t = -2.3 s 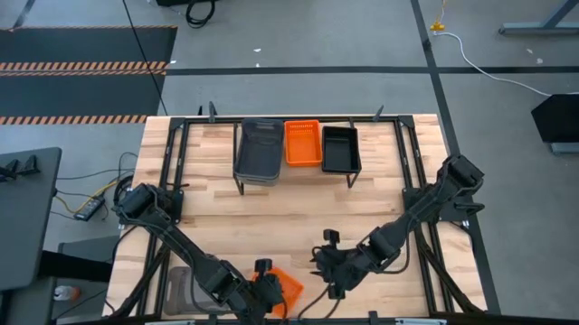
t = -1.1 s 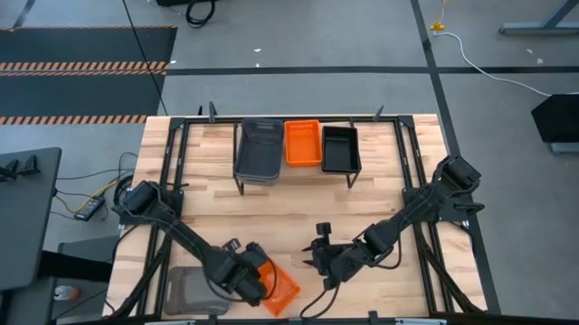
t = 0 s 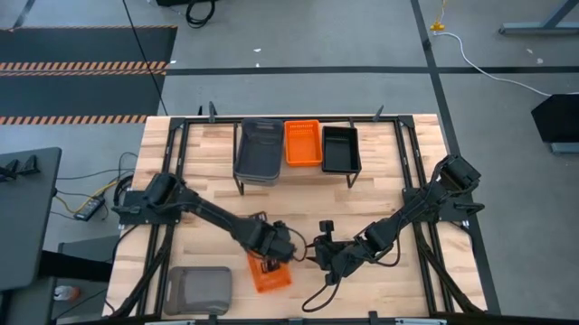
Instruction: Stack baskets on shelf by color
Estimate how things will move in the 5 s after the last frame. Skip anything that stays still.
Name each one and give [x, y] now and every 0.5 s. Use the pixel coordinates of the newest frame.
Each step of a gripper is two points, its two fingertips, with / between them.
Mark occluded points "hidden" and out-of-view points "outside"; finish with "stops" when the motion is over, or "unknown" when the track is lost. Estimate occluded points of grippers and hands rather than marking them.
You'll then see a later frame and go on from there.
orange plastic basket: [269, 267] [271, 244] [272, 242] [272, 241] [272, 239] [278, 225] [289, 203] [301, 181] [306, 157] [302, 128] [304, 135]
robot's left gripper: [270, 241]/[270, 242] [271, 218]/[273, 222] [279, 231]/[282, 241] [274, 262]/[277, 275] [273, 257]/[275, 269] [273, 257]/[273, 257] [289, 230]/[289, 231] [298, 201]/[298, 201] [301, 175]/[301, 176] [299, 150]/[299, 151] [298, 157]/[298, 158]

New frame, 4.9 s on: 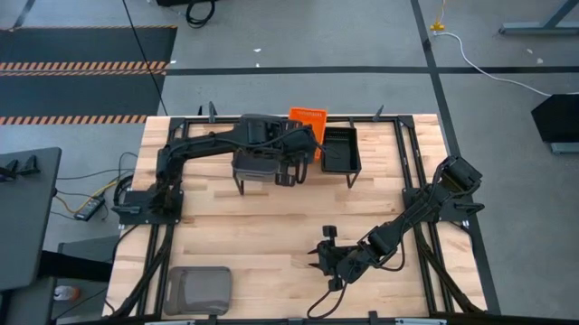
orange plastic basket: [305, 135] [302, 139] [302, 147] stops
orange plastic basket: [302, 139] [302, 142] [302, 149] stops
robot's left gripper: [299, 156]/[299, 156] [297, 160]/[297, 160] [299, 169]/[299, 170] [303, 168]/[304, 171] [305, 165]/[306, 171] [285, 209]/[285, 215] [246, 259]/[249, 266] [225, 289]/[237, 298] [221, 291]/[235, 301] [228, 286]/[240, 296] [234, 295]/[239, 302]

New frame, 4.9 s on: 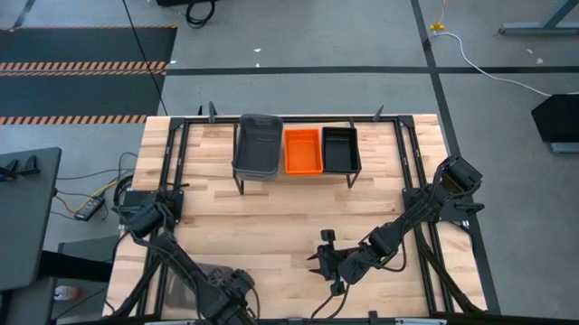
translucent gray bin: [201, 288] [228, 267] [235, 249] [255, 232] [260, 209] [265, 177] [271, 146] [262, 135] [255, 141] [256, 144] [257, 146]
robot's left gripper: [232, 293]/[238, 301] [243, 301]/[243, 302] [245, 286]/[245, 287] [260, 271]/[260, 272] [258, 251]/[258, 251] [263, 215]/[263, 216] [270, 185]/[270, 186] [257, 167]/[257, 168] [248, 167]/[248, 168] [248, 173]/[248, 174] [250, 172]/[250, 175]

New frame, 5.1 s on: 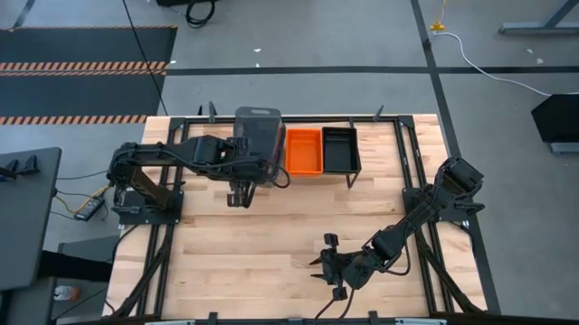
robot's left gripper: [250, 171]/[250, 176] [249, 170]/[250, 178] [253, 174]/[254, 182] [251, 173]/[253, 180] [252, 173]/[253, 176] [252, 176]/[253, 177] [251, 169]/[253, 175] [250, 168]/[252, 173] [250, 170]/[252, 175] [254, 201]/[255, 206] [257, 242]/[257, 246]
robot's right gripper: [311, 275]/[310, 265] [311, 275]/[310, 265] [311, 275]/[310, 264] [311, 275]/[310, 265] [311, 275]/[310, 265] [311, 275]/[310, 265] [311, 275]/[310, 265] [311, 275]/[310, 265] [308, 271]/[308, 261] [291, 243]/[291, 234] [294, 201]/[295, 193]

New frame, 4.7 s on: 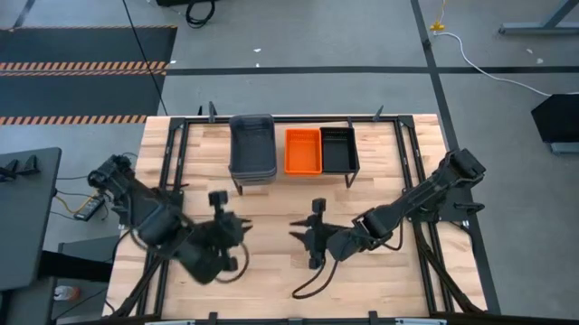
robot's left gripper: [252, 219]/[253, 223] [264, 253]/[264, 257] [268, 255]/[268, 258] [262, 258]/[262, 259] [259, 264]/[258, 265] stops
robot's right gripper: [288, 233]/[289, 225] [301, 187]/[303, 179] [302, 175]/[303, 165] [301, 178]/[301, 168] [302, 178]/[302, 169] [300, 175]/[300, 173] [299, 175]/[299, 173] [296, 175]/[296, 171] [297, 176]/[297, 173] [297, 176]/[297, 173] [300, 174]/[301, 164]

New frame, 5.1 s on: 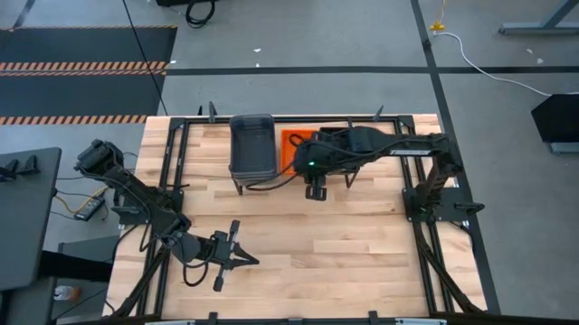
robot's left gripper: [259, 262]/[259, 264] [244, 242]/[244, 243] [220, 221]/[220, 221] [209, 205]/[209, 205] [203, 199]/[203, 200] [217, 198]/[217, 198] [223, 191]/[223, 191] stops
robot's right gripper: [302, 176]/[304, 165] [321, 175]/[322, 168] [340, 182]/[340, 182] [357, 187]/[357, 186] [357, 189]/[357, 189] [355, 192]/[355, 192] [354, 188]/[354, 188] stops

